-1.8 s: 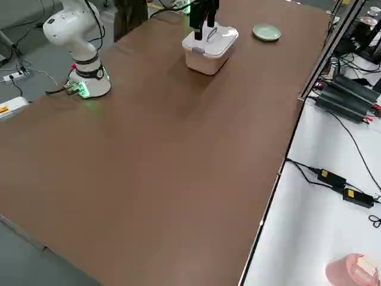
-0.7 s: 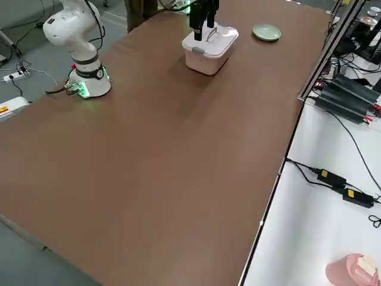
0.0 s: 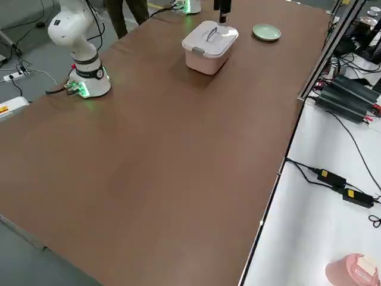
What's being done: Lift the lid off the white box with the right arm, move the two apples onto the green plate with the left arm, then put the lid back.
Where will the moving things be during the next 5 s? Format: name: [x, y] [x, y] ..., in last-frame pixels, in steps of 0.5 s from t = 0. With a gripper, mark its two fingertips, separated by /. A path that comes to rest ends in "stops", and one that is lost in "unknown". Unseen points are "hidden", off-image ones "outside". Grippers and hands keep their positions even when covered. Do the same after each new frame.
white box lid with handle: [210, 39] [210, 39] [210, 39] [210, 39] [210, 39] [210, 39] [210, 39] [212, 36] [215, 31] [219, 46] [221, 61]
robot's right gripper: [223, 21]/[217, 9] [233, 14]/[218, 9] [224, 24]/[211, 19] [223, 28]/[209, 23] [224, 35]/[211, 30] [222, 38]/[209, 33] [220, 39]/[210, 36] [213, 36]/[212, 36] [216, 27]/[215, 27] [224, 41]/[223, 40] [223, 55]/[222, 54]

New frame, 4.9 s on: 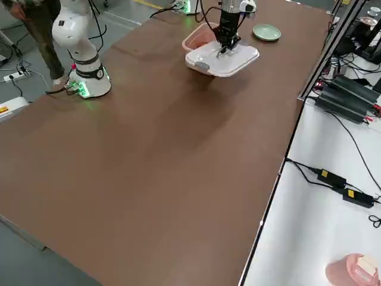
white box lid with handle: [222, 58] [218, 71] [216, 76] [215, 77] [214, 78] [213, 78] [212, 79] [211, 79] stops
dark red apple: hidden hidden hidden hidden hidden hidden hidden hidden hidden [253, 9] [260, 17]
robot's left gripper: outside outside [218, 28]/[223, 23] [203, 44]/[209, 38] [199, 56]/[205, 50] [194, 57]/[201, 51] [193, 58]/[199, 52] [194, 56]/[199, 51] [206, 33]/[210, 28] [249, 8]/[252, 3] [265, 14]/[268, 9]
robot's right gripper: [224, 53]/[223, 52] [221, 66]/[220, 65] [219, 72]/[218, 71] [219, 72]/[218, 72] [217, 73]/[216, 72] [216, 73]/[215, 73] [216, 74]/[215, 73] [215, 74]/[214, 73] [215, 74]/[214, 74] [215, 74]/[214, 73] [215, 71]/[214, 70]

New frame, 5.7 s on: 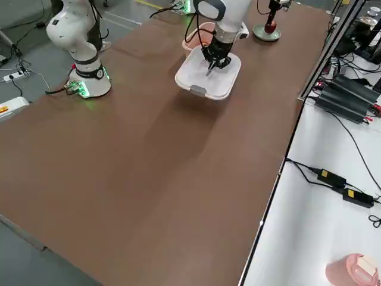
robot's left gripper: [268, 26]/[271, 22] [269, 27]/[272, 21] [270, 17]/[275, 11] [248, 12]/[253, 8] [210, 29]/[217, 24] [205, 40]/[212, 34] [200, 43]/[207, 37] [201, 46]/[208, 40] [200, 49]/[207, 43] [202, 49]/[207, 45] [213, 31]/[217, 27]

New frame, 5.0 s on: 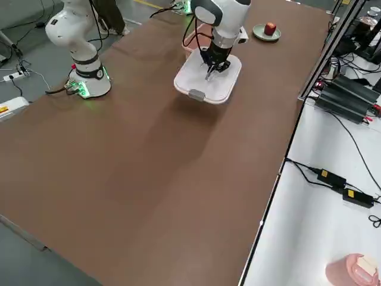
white box lid with handle: [208, 76] [210, 66] [213, 56] [213, 49] [212, 43] [211, 39] stops
orange-red apple: hidden hidden [270, 26] [268, 27] [266, 30] stops
robot's left gripper: [213, 31]/[217, 27] [242, 8]/[245, 4] [265, 18]/[268, 13] [263, 31]/[266, 26] [262, 32]/[266, 26] [266, 28]/[270, 21] [275, 9]/[278, 1] outside outside outside outside
robot's right gripper: [211, 71]/[210, 71] [213, 69]/[212, 69] [217, 57]/[216, 57] [215, 40]/[214, 40] [214, 35]/[213, 35] [213, 36]/[213, 36] [212, 33]/[211, 32] [212, 33]/[211, 33] [212, 36]/[212, 35] stops

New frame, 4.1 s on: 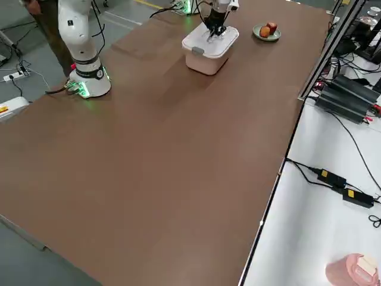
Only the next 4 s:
robot's right gripper: [212, 36]/[212, 36] [212, 36]/[211, 36] [213, 38]/[209, 35] [224, 36]/[212, 28] [238, 42]/[225, 33] [237, 83]/[228, 70] [209, 77]/[214, 62] [198, 52]/[208, 39] [195, 58]/[205, 45]

